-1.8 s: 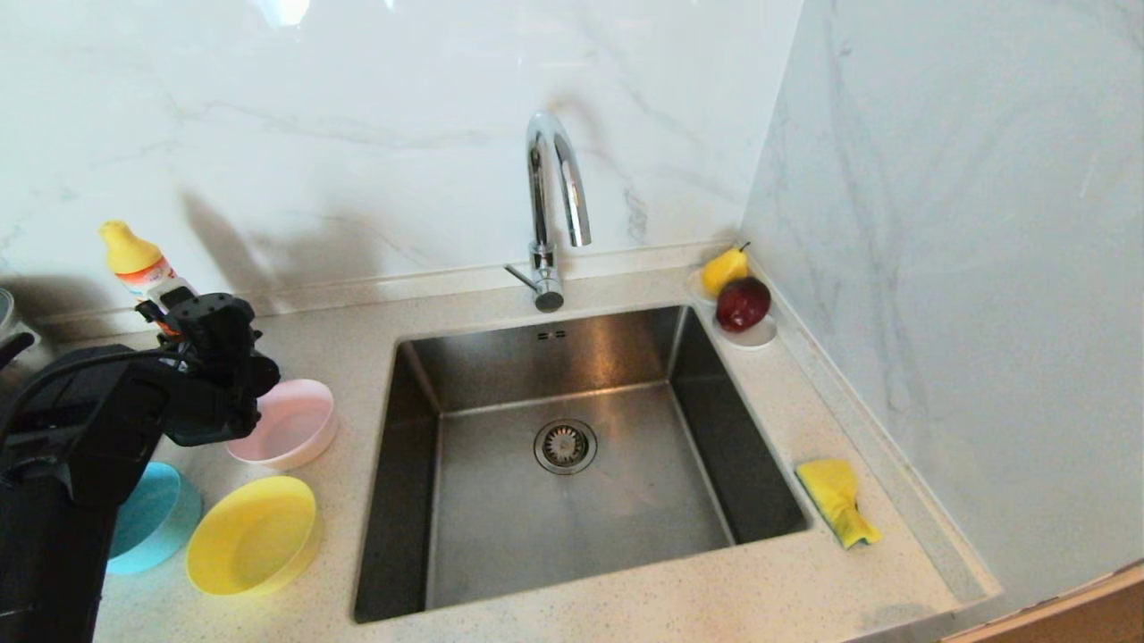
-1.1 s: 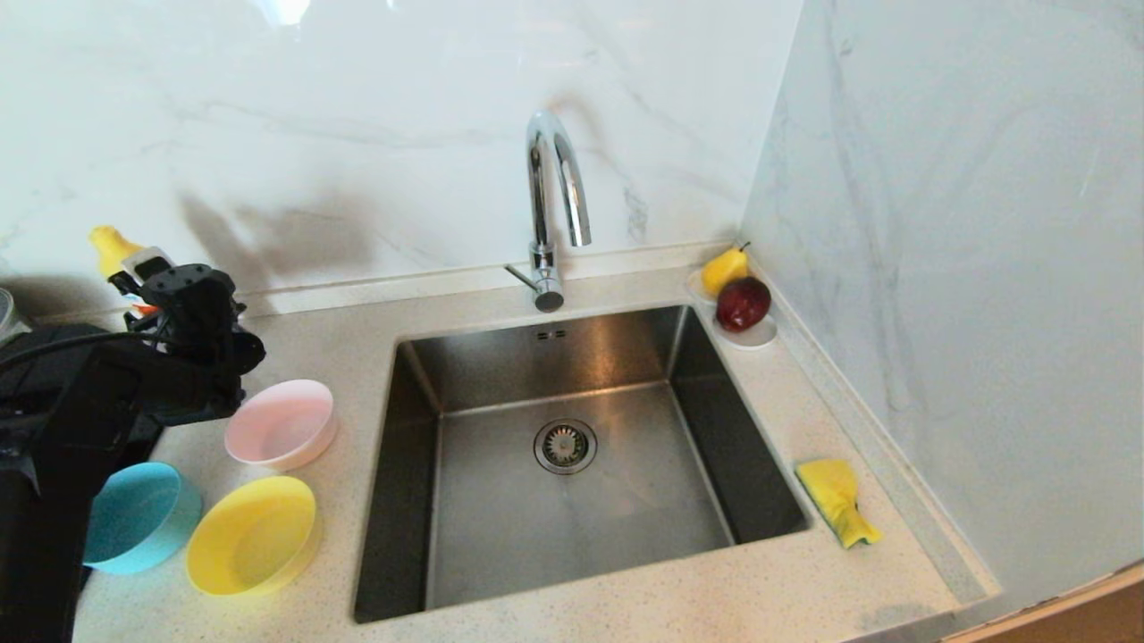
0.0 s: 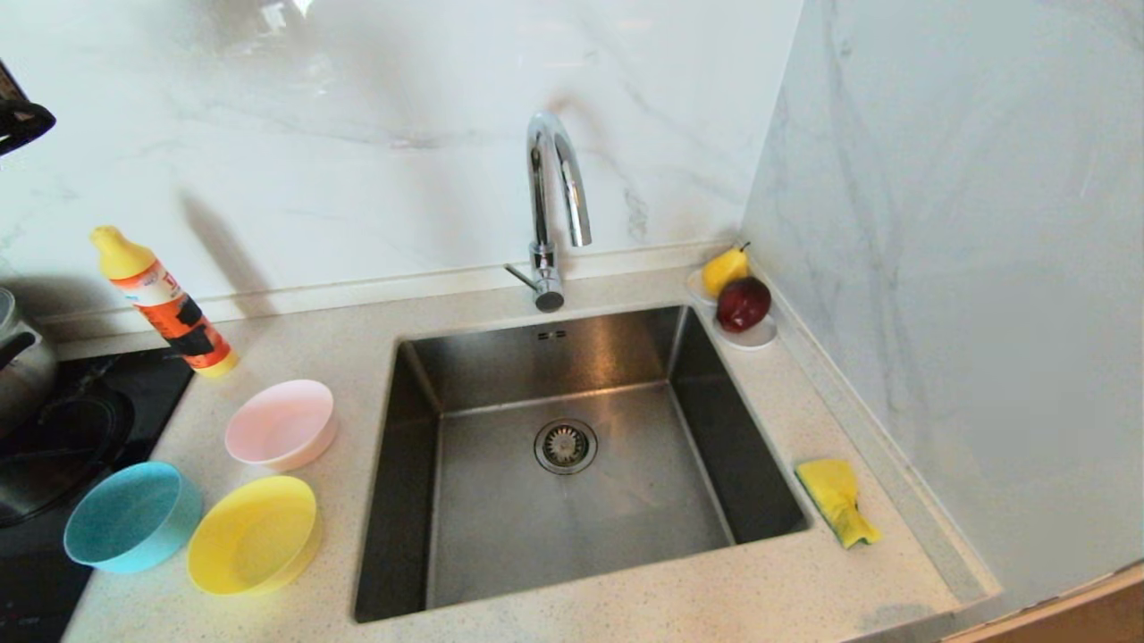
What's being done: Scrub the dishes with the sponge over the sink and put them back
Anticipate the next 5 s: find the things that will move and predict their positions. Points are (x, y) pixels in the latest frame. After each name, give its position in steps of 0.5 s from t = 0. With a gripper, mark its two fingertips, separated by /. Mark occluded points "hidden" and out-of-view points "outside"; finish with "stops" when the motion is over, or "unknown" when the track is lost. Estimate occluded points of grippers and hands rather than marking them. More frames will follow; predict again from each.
robot's left gripper: outside outside (163, 276)/(164, 276) (327, 267)/(328, 266) (398, 290)/(399, 290) (447, 296)/(447, 296) (474, 289)/(474, 289) (482, 277)/(483, 277) (489, 270)/(490, 270) (494, 260)/(495, 259) (497, 255)/(498, 255)

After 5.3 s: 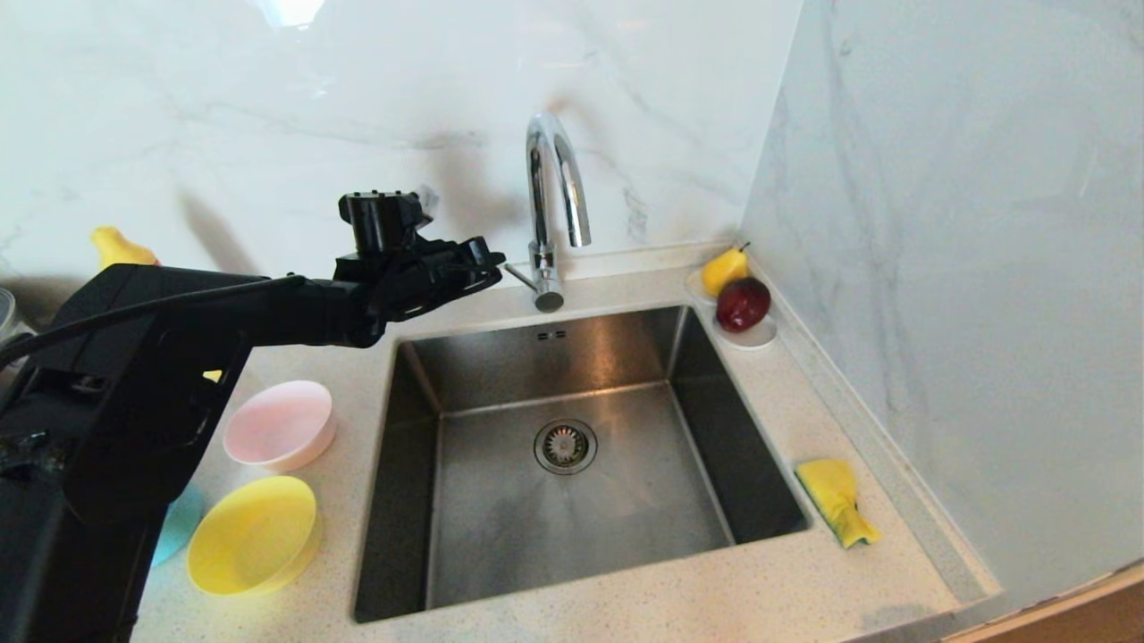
robot's left gripper: (498, 256)/(498, 256) (507, 265)/(508, 265) (509, 281)/(510, 281) (499, 267)/(500, 267) (431, 205)/(432, 205) (252, 163)/(254, 162) outside outside outside outside outside

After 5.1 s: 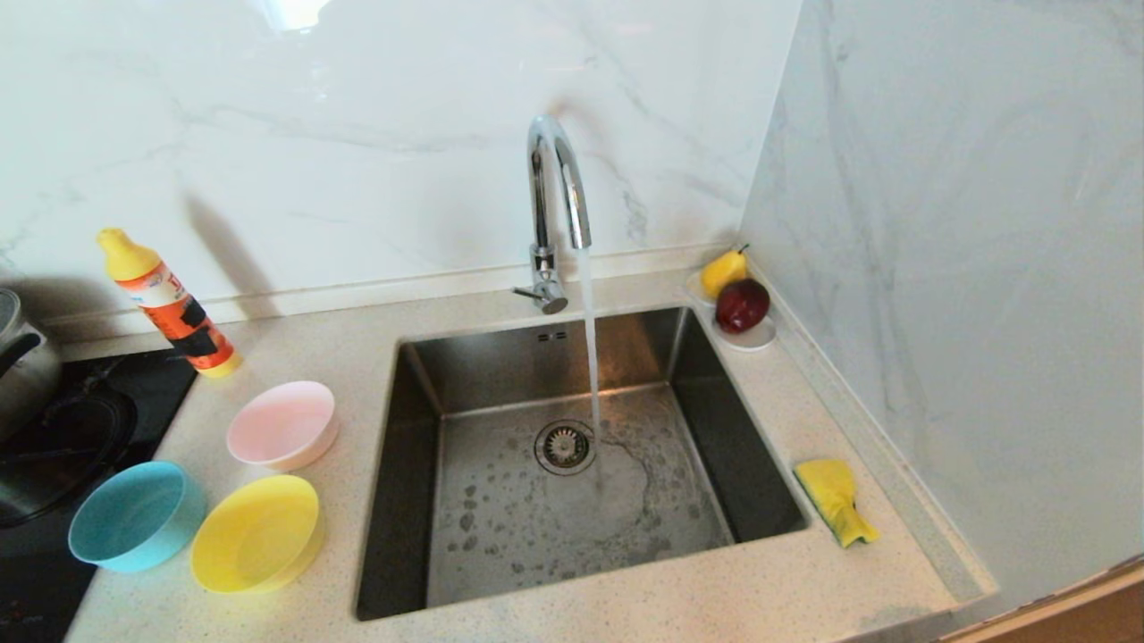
robot's left gripper: outside outside outside outside outside outside outside outside (0, 535)/(2, 534) (6, 581)/(30, 563) outside/(65, 558)

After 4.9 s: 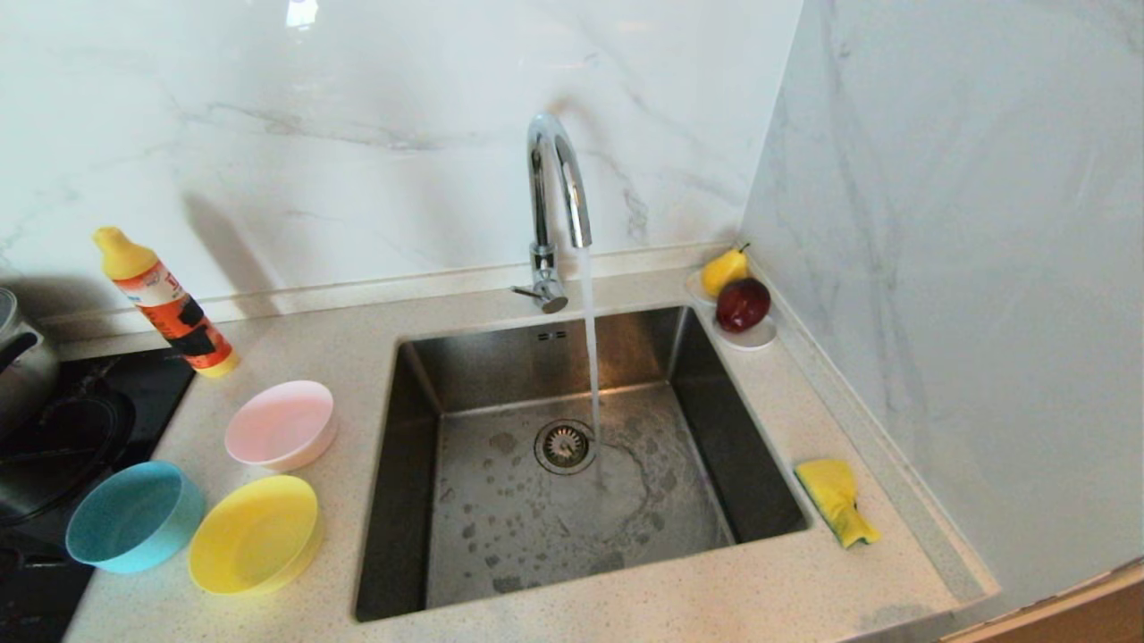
blue bowl: (134, 518) (141, 511) (145, 505) (148, 502) (148, 502) (148, 502) (149, 502) (149, 501) (136, 494) (122, 487) (105, 475)
robot's left gripper: outside/(60, 558) (14, 636)/(94, 562) (19, 639)/(104, 558) (22, 610)/(93, 518) (40, 604)/(109, 511) (63, 593)/(135, 504) (64, 600)/(137, 512) (74, 597)/(137, 521) (93, 540)/(96, 536) (82, 534)/(83, 533) (82, 546)/(83, 545)

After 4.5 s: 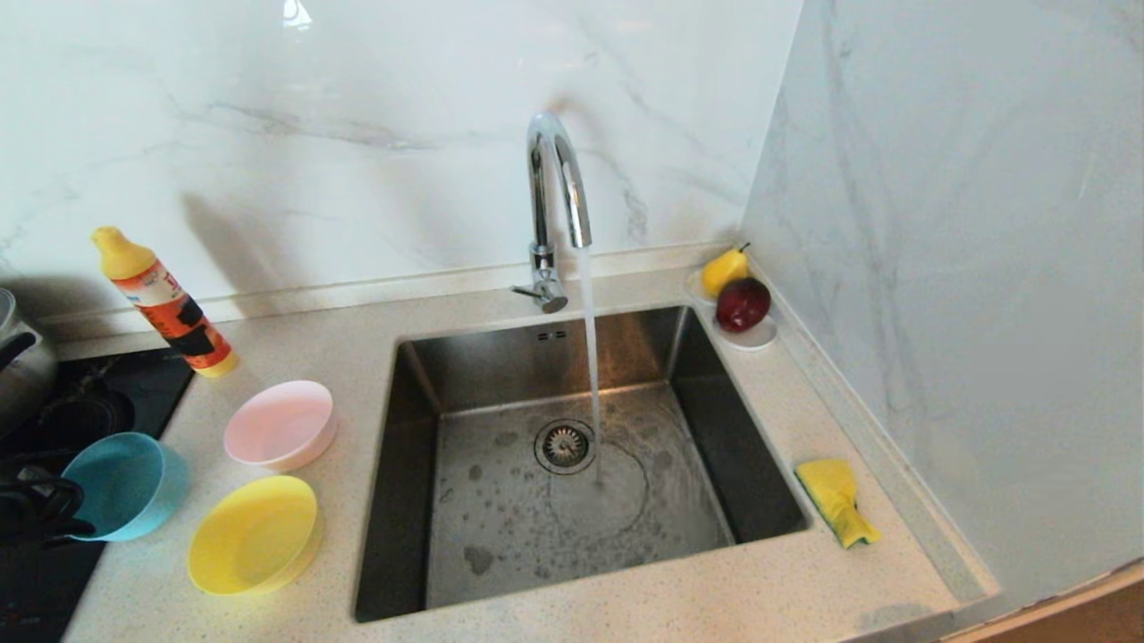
blue bowl: (123, 488) (106, 476) (89, 464) (40, 272) (174, 239) (338, 298) (441, 353) (516, 397) (563, 402) (575, 397) (580, 401)
robot's left gripper: (82, 534)/(83, 533) (82, 545)/(83, 544) (42, 511)/(43, 510) outside (123, 258)/(124, 258) (300, 318)/(301, 317) (410, 385)/(411, 385) (473, 421)/(474, 421) (516, 415)/(517, 415) (532, 410)/(533, 410) (539, 414)/(540, 413)

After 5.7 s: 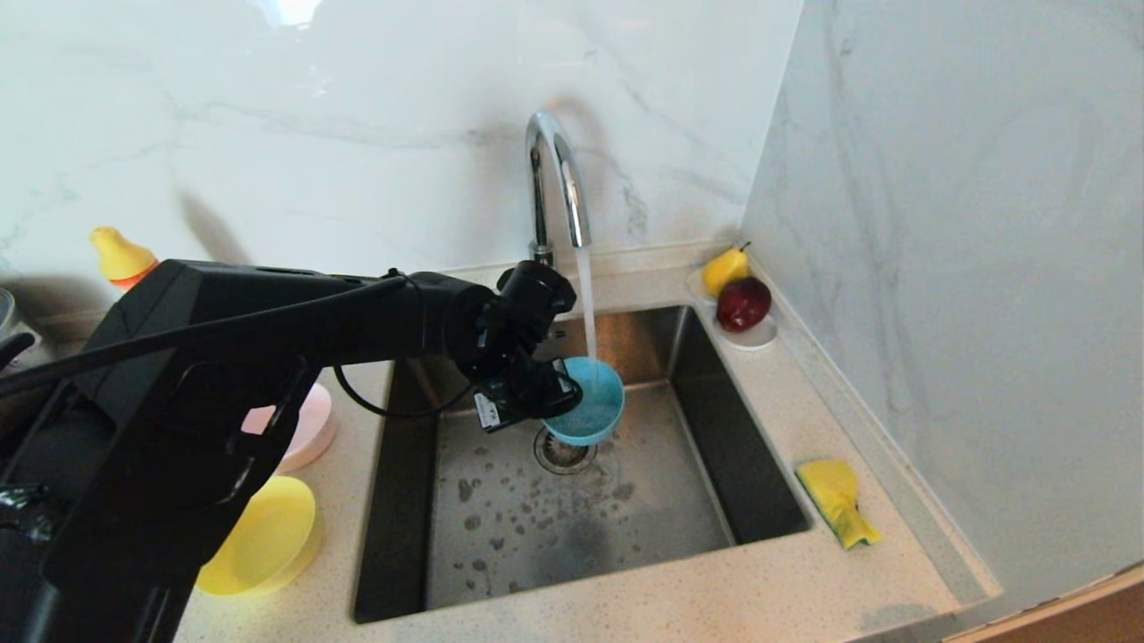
blue bowl: (583, 402) (563, 404) (464, 365) (392, 249) (332, 136) (291, 65) (253, 54) (269, 253) (223, 463) (176, 581) (170, 625)
robot's left gripper: (540, 414)/(541, 414) (522, 416)/(523, 415) (415, 380)/(416, 380) (318, 264)/(319, 264) (279, 168)/(281, 168) (240, 100)/(242, 100) (198, 73)/(199, 73) (227, 283)/(228, 283) (144, 512)/(146, 511) outside outside

